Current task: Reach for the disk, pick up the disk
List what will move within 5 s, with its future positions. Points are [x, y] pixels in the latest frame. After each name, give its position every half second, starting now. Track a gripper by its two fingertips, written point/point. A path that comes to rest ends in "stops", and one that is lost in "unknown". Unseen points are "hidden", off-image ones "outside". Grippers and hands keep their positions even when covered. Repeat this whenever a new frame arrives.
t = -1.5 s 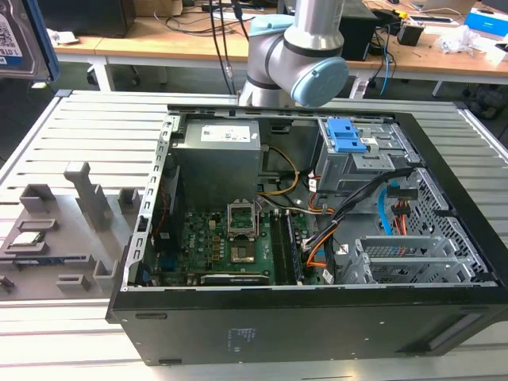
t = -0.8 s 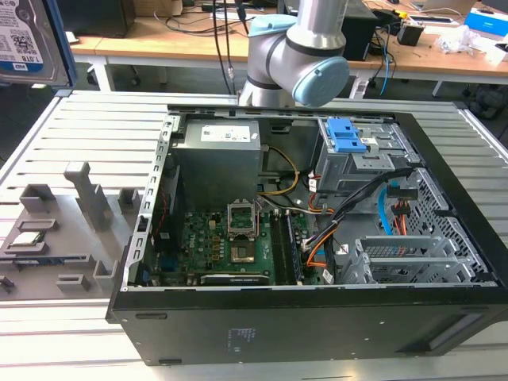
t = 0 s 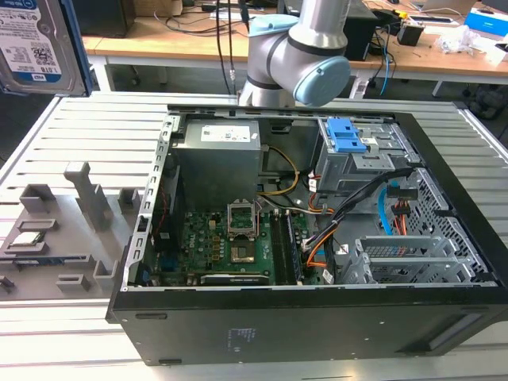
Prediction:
hard disk in blue caddy: [26, 29] [43, 33] [60, 38] [81, 40] [95, 41] [111, 42] [129, 42] [144, 43] [158, 43] [174, 44] [188, 44]
gripper: outside outside outside outside/[46, 0] outside/[69, 1] outside/[81, 2] outside/[104, 3] outside/[123, 3] outside/[139, 4] outside/[153, 5] outside/[168, 6]

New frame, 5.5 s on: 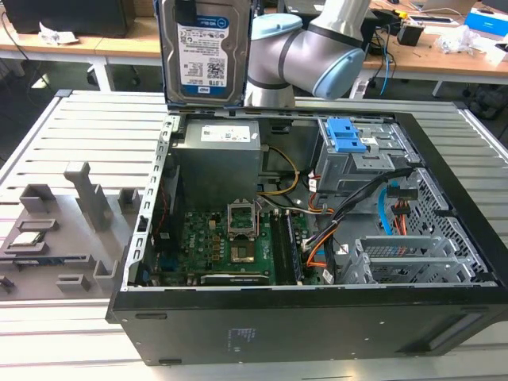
hard disk in blue caddy: [204, 44] [216, 45] [228, 45] [241, 46] [252, 47] [261, 47] [268, 48] [275, 48] [280, 49] [281, 55] [282, 60]
gripper: outside/[186, 6] outside/[199, 7] [216, 1]/[214, 8] [228, 1]/[227, 8] [239, 2]/[238, 9] [257, 3]/[258, 10] [266, 3]/[268, 11] [270, 3]/[271, 11] [270, 4]/[271, 11] [270, 11]/[271, 19] [270, 19]/[272, 27]

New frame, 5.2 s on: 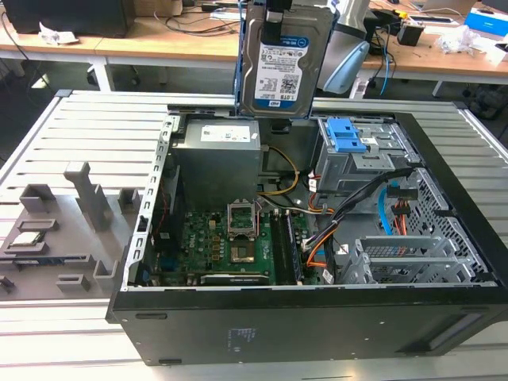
hard disk in blue caddy: [282, 62] [283, 67] [284, 71] [285, 77] [287, 82] [289, 88] [291, 95] [293, 101] [294, 106] [296, 113] [298, 119]
gripper: [271, 20]/[272, 28] [271, 22]/[273, 30] [273, 28]/[274, 37] [274, 32]/[276, 41] [275, 37]/[277, 47] [276, 41]/[278, 51] [277, 46]/[279, 57] [279, 51]/[281, 63] [280, 57]/[282, 69] [282, 63]/[284, 76] [283, 68]/[285, 81]

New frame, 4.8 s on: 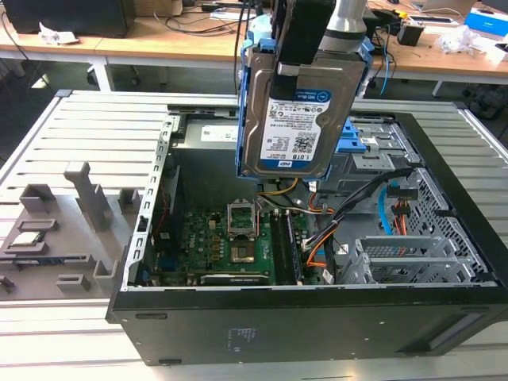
hard disk in blue caddy: [298, 117] [299, 123] [301, 129] [303, 137] [305, 144] [307, 152] [309, 159] [312, 167] [314, 172] [316, 175] [325, 175]
gripper: [282, 66]/[285, 79] [283, 71]/[286, 85] [285, 78]/[288, 93] [287, 85]/[290, 101] [288, 90]/[292, 107] [290, 96]/[293, 114] [291, 102]/[295, 121] [292, 108]/[296, 127] [294, 115]/[299, 136] stops

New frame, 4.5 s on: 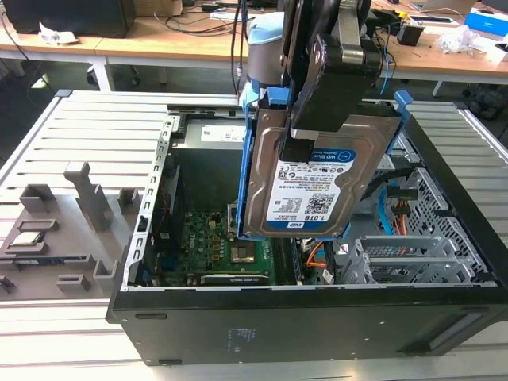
hard disk in blue caddy: [316, 175] [325, 175] [333, 175] [349, 175] [364, 175] [379, 175] [395, 175] [419, 176] [432, 176] [441, 176] [449, 173]
gripper: [295, 117]/[299, 138] [298, 117]/[302, 138] [314, 117]/[320, 139] [330, 118]/[337, 139] [343, 118]/[351, 139] [361, 119]/[371, 140] [382, 119]/[393, 140] [405, 120]/[419, 141] [422, 120]/[436, 141] [429, 120]/[444, 141] [434, 116]/[448, 137]

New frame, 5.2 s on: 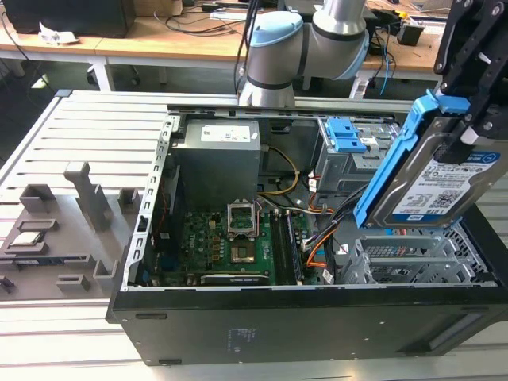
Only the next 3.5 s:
hard disk in blue caddy: [452, 172] [458, 175] [461, 176] [464, 177] [465, 179] [465, 183] [464, 191] [464, 196]
gripper: [442, 120]/[457, 141] [451, 125]/[465, 146] [453, 126]/[467, 147] [455, 127]/[470, 149] [457, 129]/[472, 150] [456, 134]/[470, 155] [454, 145]/[469, 167] [454, 154]/[468, 176]

